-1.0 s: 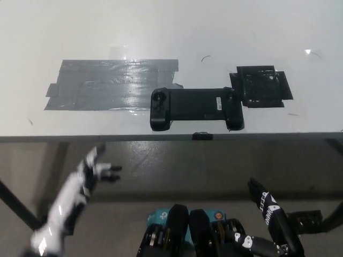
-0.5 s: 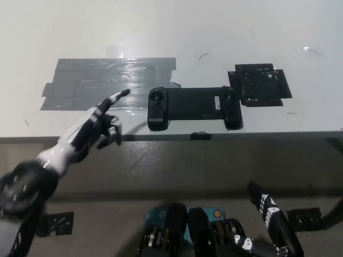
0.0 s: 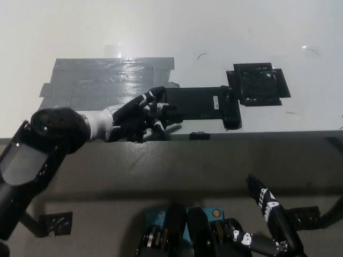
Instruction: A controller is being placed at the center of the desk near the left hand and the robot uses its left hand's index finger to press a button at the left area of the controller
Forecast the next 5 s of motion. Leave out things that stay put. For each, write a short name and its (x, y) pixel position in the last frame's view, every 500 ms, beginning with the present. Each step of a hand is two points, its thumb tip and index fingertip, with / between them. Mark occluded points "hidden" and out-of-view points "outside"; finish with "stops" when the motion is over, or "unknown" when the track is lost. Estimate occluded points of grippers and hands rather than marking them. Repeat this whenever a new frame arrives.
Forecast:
left hand: (163, 89)/(176, 108) (162, 93)/(168, 114) (156, 88)/(163, 111) (155, 87)/(160, 112) (157, 88)/(159, 112) (152, 80)/(155, 105) (151, 79)/(153, 103) (152, 81)/(154, 105) (153, 80)/(155, 105) (159, 86)/(156, 105) (167, 100)/(158, 106)
right hand: (225, 232)/(250, 175) (227, 230)/(251, 173) (226, 228)/(249, 172) (223, 226)/(243, 169) (222, 225)/(242, 168) (222, 224)/(242, 167) (221, 223)/(241, 166) (222, 221)/(241, 165) (222, 219)/(242, 163) (221, 216)/(242, 160) (220, 212)/(240, 157)

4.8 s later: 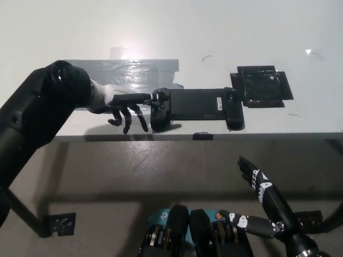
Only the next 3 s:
left hand: (167, 97)/(158, 105) (168, 105)/(158, 107) (162, 66)/(167, 80) (162, 163)/(165, 177) (160, 190)/(165, 199) (150, 201)/(146, 193) (132, 207)/(133, 178)
right hand: (220, 212)/(241, 157) (219, 211)/(239, 156) (220, 210)/(238, 155) (220, 209)/(238, 156) (220, 220)/(237, 165) (219, 233)/(236, 178) (214, 228)/(234, 171)

